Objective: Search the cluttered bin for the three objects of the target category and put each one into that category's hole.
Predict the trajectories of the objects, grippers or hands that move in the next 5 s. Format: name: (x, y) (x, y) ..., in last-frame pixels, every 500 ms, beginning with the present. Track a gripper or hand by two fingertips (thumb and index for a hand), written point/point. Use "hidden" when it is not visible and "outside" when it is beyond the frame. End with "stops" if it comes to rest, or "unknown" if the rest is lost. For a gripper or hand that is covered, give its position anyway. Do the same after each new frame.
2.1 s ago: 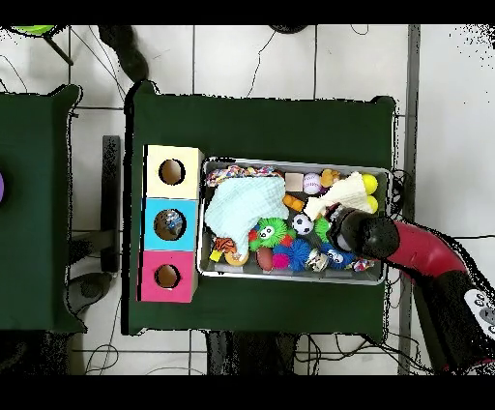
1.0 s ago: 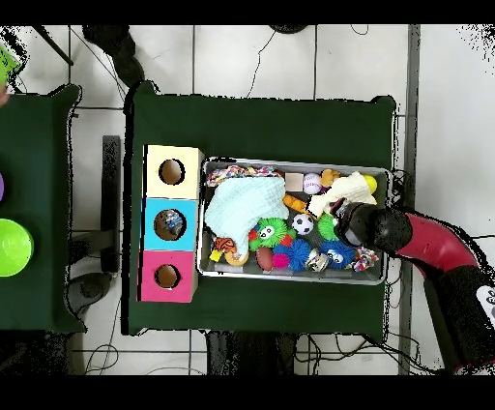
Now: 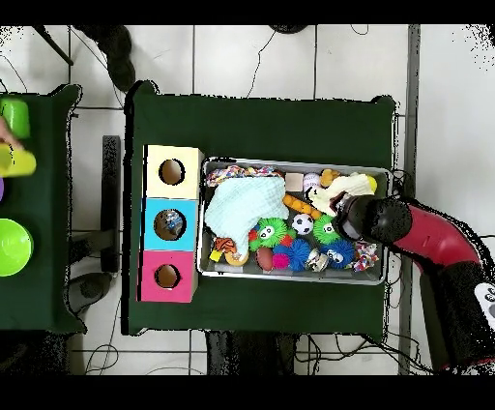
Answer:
cream cloth: (343, 196) (341, 195) (339, 196) (337, 196) (331, 196) (329, 196) (329, 196) (328, 196) (326, 199) (321, 203) (318, 204)
yellow cup: (14, 161) (24, 187) stops
green cup: (15, 118) hidden hidden (50, 44) hidden hidden hidden hidden hidden hidden hidden
human hand: (4, 147)/(23, 149) outside outside (41, 47)/(57, 52) (66, 41)/(80, 41) (63, 53)/(79, 51) (47, 52)/(62, 47) (15, 66)/(31, 53) outside outside outside
gripper: (338, 203)/(349, 213) (350, 204)/(359, 215) (360, 203)/(369, 215) (359, 196)/(369, 206) (341, 186)/(352, 195) (341, 186)/(352, 195) (346, 191)/(346, 191) (345, 191)/(345, 191) (342, 193)/(342, 193) (334, 202)/(334, 202) (330, 199)/(330, 199)

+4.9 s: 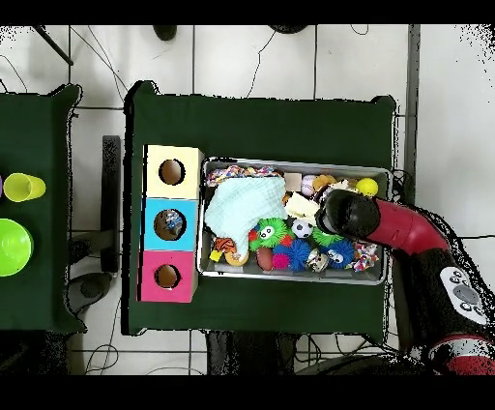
cream cloth: (319, 203) (317, 204) (311, 207) (301, 206) (290, 206) (290, 206) (291, 206) (290, 208) (288, 208) (286, 208) (281, 207)
tan plush toy: (324, 183) (321, 183) (317, 184) (312, 181) stops
gripper: (331, 199)/(331, 199) (326, 197)/(326, 197) (319, 201)/(319, 201) (299, 201)/(299, 201) (281, 203)/(281, 203) (282, 203)/(282, 203) (283, 204)/(283, 204) (283, 208)/(283, 208) (282, 208)/(282, 208) (274, 206)/(288, 210) (270, 206)/(283, 209)

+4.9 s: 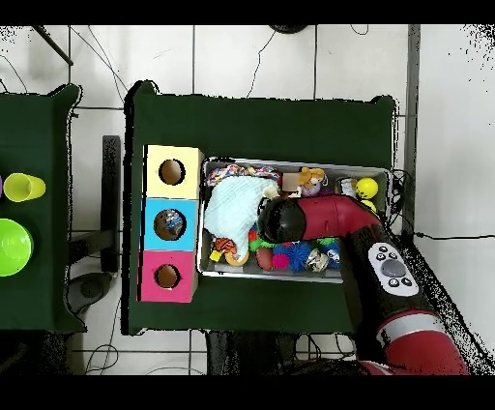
cream cloth: (282, 207) (277, 207) (270, 208) (261, 212) (261, 214) (261, 215) (263, 214) (266, 214) stops
gripper: (271, 206)/(285, 209) (265, 206)/(279, 209) (258, 203)/(272, 206) (247, 203)/(261, 205) (246, 201)/(260, 203) (245, 201)/(259, 203) (247, 207)/(260, 211) (248, 207)/(261, 212) (251, 209)/(264, 214) (263, 215)/(263, 215) (263, 215)/(263, 215)

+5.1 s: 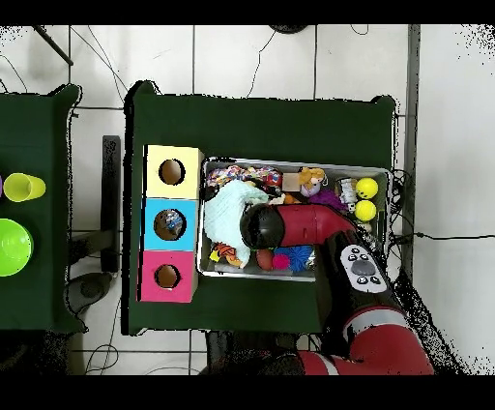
cream cloth: (268, 217) (278, 220) (300, 229) (315, 234) stops
gripper: (264, 214)/(264, 214) (276, 217)/(276, 217) (310, 224)/(310, 224) (347, 226)/(347, 226) (351, 227)/(356, 229) (342, 220)/(356, 225) (335, 214)/(350, 218) (319, 205)/(334, 210) (283, 193)/(299, 197) (246, 188)/(261, 189) (235, 201)/(249, 201)

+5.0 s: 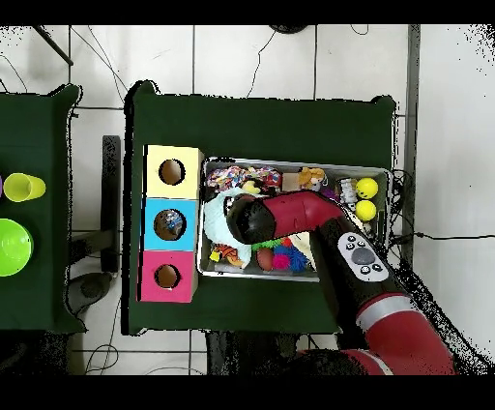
cream cloth: (316, 236) (326, 233) (329, 232) (329, 232) (333, 232) (330, 236) stops
light blue cloth: (236, 220) (232, 220) (232, 220) (234, 219) (249, 218) (282, 214) (297, 214) (295, 215) (295, 214) (295, 214) (300, 210)
white baseball: (310, 186) (312, 186) (312, 186) (312, 186) (323, 185) (330, 186) stops
tan plush toy: (312, 179) (313, 178) (313, 178) (314, 177) (320, 178) (327, 177) stops
wooden cube: (291, 182) (292, 182) (292, 182) (293, 181) (302, 183) (310, 183) stops
gripper: (235, 201)/(249, 201) (241, 190)/(255, 190) (250, 187)/(257, 187) (252, 186)/(257, 187) (265, 189)/(270, 191) (320, 211)/(324, 214) (332, 216)/(337, 219) (318, 215)/(332, 222) (319, 216)/(333, 222) (307, 214)/(321, 220) (290, 211)/(305, 216)

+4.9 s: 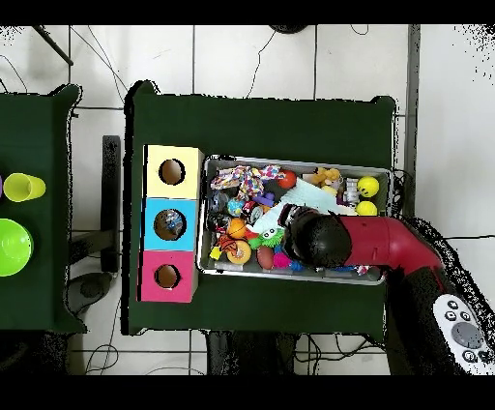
gripper: (293, 212)/(308, 218) (280, 208)/(296, 214) (268, 207)/(281, 212) (251, 211)/(264, 216) (240, 209)/(254, 213) (231, 205)/(246, 208) (229, 206)/(243, 208) (225, 209)/(240, 211) (224, 215)/(238, 216) (222, 219)/(235, 219) (226, 219)/(240, 220)

